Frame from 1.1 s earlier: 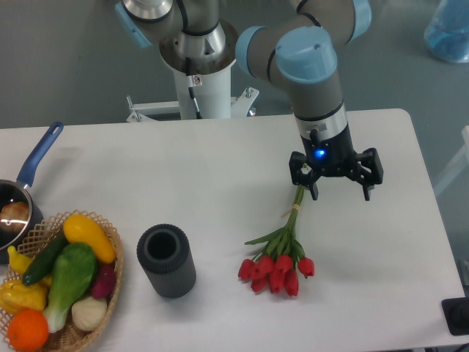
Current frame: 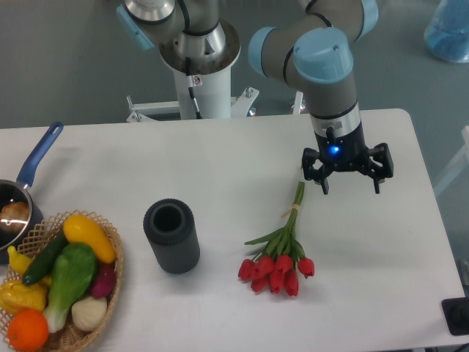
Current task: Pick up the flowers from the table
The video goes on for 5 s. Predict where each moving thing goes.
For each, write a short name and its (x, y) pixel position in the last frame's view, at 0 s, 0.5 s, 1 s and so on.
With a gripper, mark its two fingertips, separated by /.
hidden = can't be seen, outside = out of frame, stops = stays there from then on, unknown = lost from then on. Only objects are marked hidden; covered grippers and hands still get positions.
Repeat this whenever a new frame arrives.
red tulip bouquet: (280, 251) (280, 251) (280, 251) (280, 251) (280, 251) (280, 251) (280, 251) (279, 251) (277, 252) (281, 255) (303, 265)
gripper: (377, 190)/(330, 191) (353, 192)/(311, 186) (331, 203)/(293, 193) (322, 211)/(285, 200) (312, 220)/(276, 205) (311, 220)/(276, 206) (305, 222)/(276, 210) (298, 221)/(282, 214) (296, 221)/(288, 218) (301, 223)/(293, 220) (326, 231)/(317, 228)

